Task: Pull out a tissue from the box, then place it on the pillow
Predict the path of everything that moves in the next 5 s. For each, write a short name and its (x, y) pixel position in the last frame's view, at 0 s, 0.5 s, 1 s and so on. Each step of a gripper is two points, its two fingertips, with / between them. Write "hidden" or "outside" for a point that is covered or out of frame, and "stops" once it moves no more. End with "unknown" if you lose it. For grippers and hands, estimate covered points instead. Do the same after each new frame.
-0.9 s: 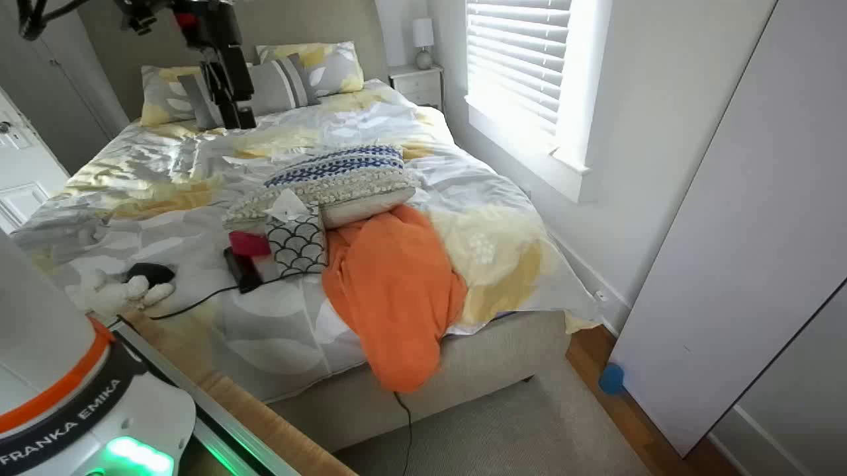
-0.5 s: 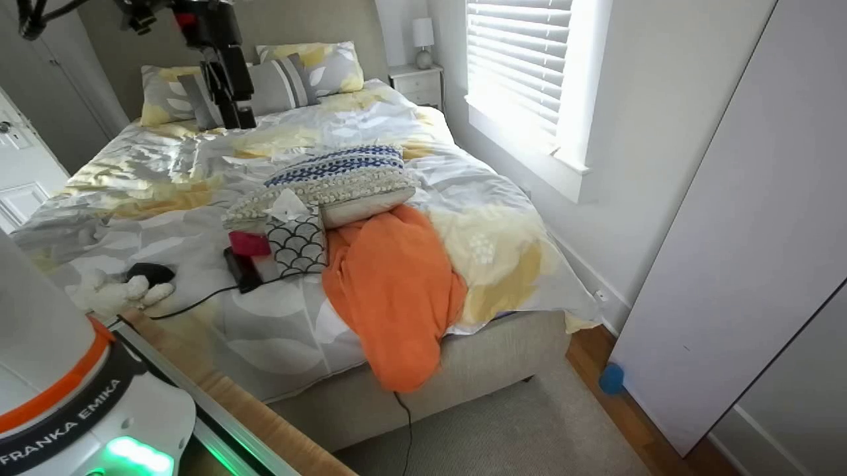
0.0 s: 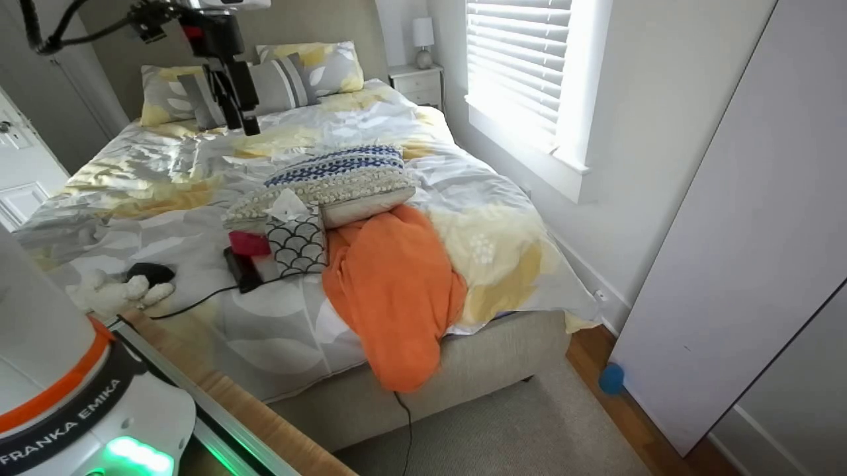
white tissue: (287, 206) (287, 206) (287, 206) (287, 206) (288, 207) (290, 203) (302, 177) (319, 141) (353, 120) (359, 126) (338, 135)
gripper: (255, 135)/(238, 130) (258, 169)/(239, 152) (275, 197)/(258, 177) (290, 209)/(277, 191) (292, 209)/(288, 203) (293, 195)/(293, 195) (294, 143)/(294, 143) (306, 99)/(306, 98) (346, 71)/(346, 71) (343, 86)/(343, 85) (326, 95)/(326, 95)

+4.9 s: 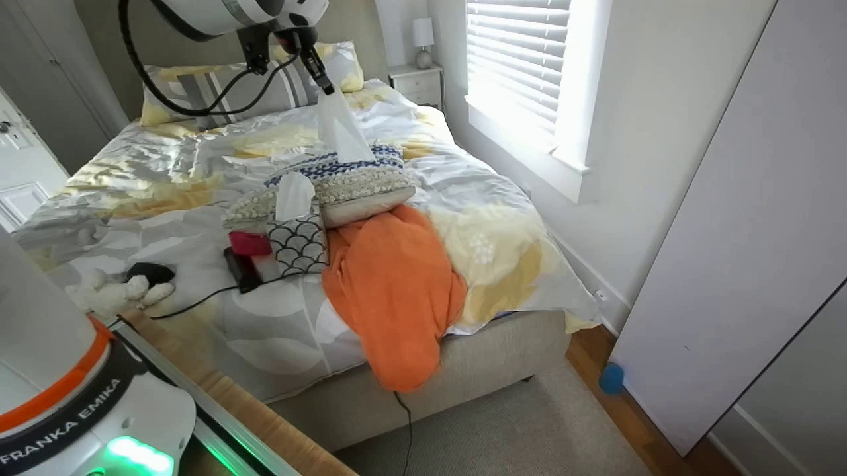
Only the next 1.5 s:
white tissue: (341, 130) (328, 148) (332, 155) (336, 160)
gripper: (330, 93)/(330, 93) (318, 123)/(318, 123) (330, 160)/(325, 152) (340, 146)/(328, 138)

